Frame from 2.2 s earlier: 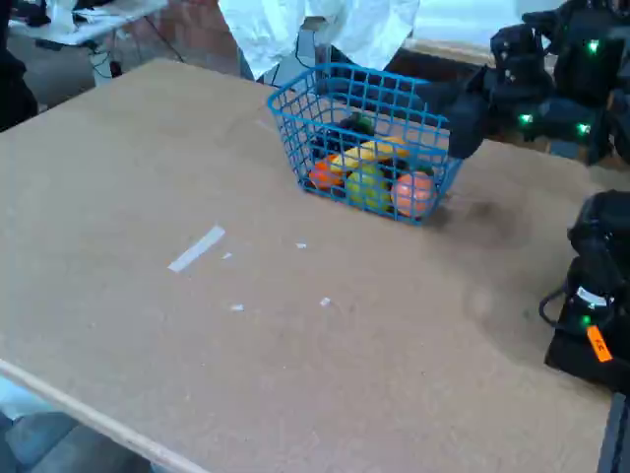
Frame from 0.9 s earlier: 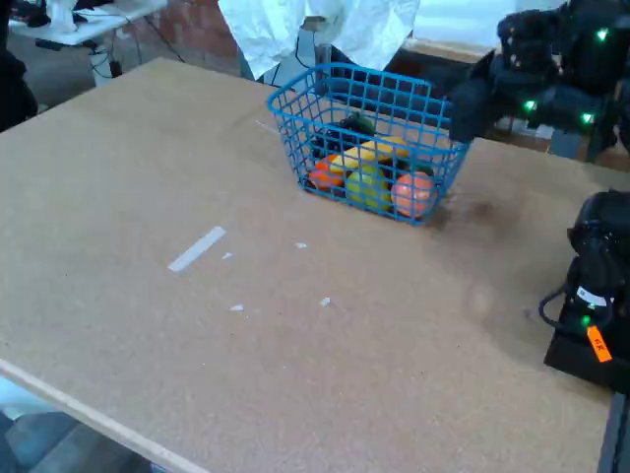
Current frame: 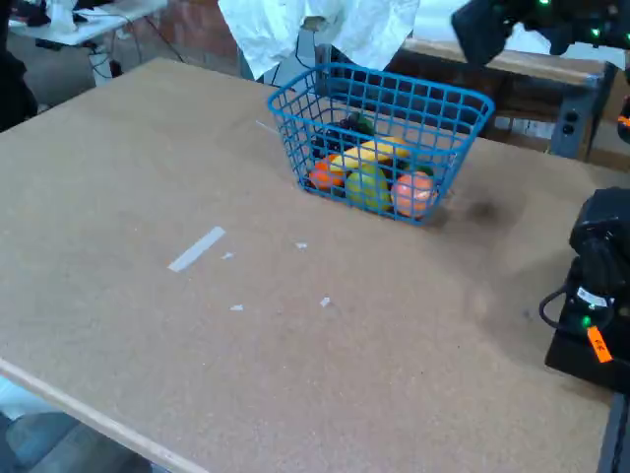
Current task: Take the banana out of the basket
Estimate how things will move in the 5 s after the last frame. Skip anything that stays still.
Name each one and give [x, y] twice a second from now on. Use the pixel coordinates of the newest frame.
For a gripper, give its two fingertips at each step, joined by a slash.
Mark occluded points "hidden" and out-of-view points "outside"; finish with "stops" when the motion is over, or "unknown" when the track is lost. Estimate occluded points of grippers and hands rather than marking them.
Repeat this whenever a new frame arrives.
yellow banana: [369, 153] [369, 153] [369, 153] [369, 153] [369, 153] [369, 153] [369, 153] [367, 153] [366, 152] [365, 151] [365, 139]
gripper: [455, 23]/[482, 1] [442, 25]/[467, 3] [435, 55]/[454, 31] [422, 70]/[440, 37] [409, 108]/[422, 71] [388, 122]/[397, 87] [386, 158]/[392, 125] [374, 164]/[382, 134] [373, 159]/[379, 140] [373, 159]/[379, 140] [373, 152]/[379, 132]

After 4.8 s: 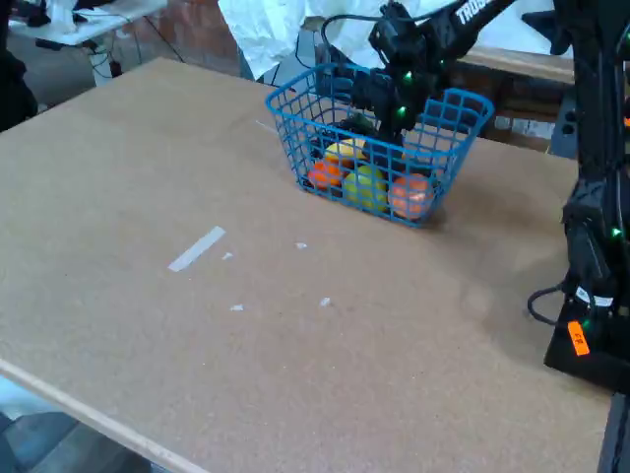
yellow banana: [365, 151] [365, 121] [361, 59] hidden [324, 15] [286, 43] [276, 107] [270, 191] [275, 246] [281, 288] [267, 303]
gripper: [373, 157]/[380, 138] [372, 131]/[379, 111] [372, 75]/[382, 53] [363, 8]/outside [330, 11]/outside [297, 56]/[304, 38] [291, 116]/[290, 96] [287, 193]/[282, 173] [288, 252]/[284, 231] [291, 292]/[286, 273] [274, 307]/[267, 289]

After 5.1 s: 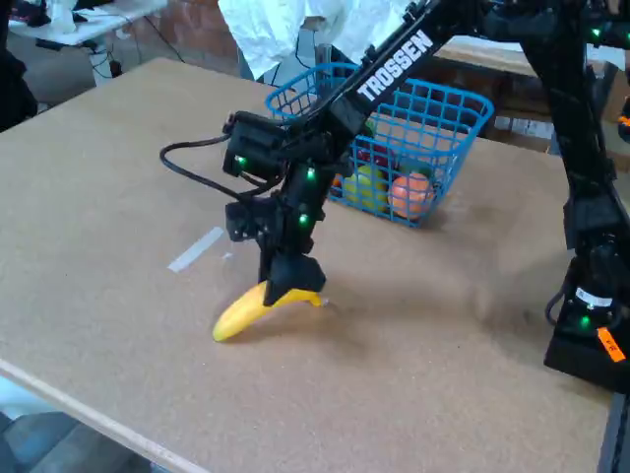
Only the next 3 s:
yellow banana: [263, 305] [246, 297] [243, 296] [240, 297] [242, 304] [245, 316] [245, 316]
gripper: [267, 305]/[261, 287] [251, 297]/[245, 277] [249, 295]/[243, 275] [242, 292]/[238, 263] [231, 281]/[229, 248] [214, 264]/[214, 230] [214, 264]/[214, 229]

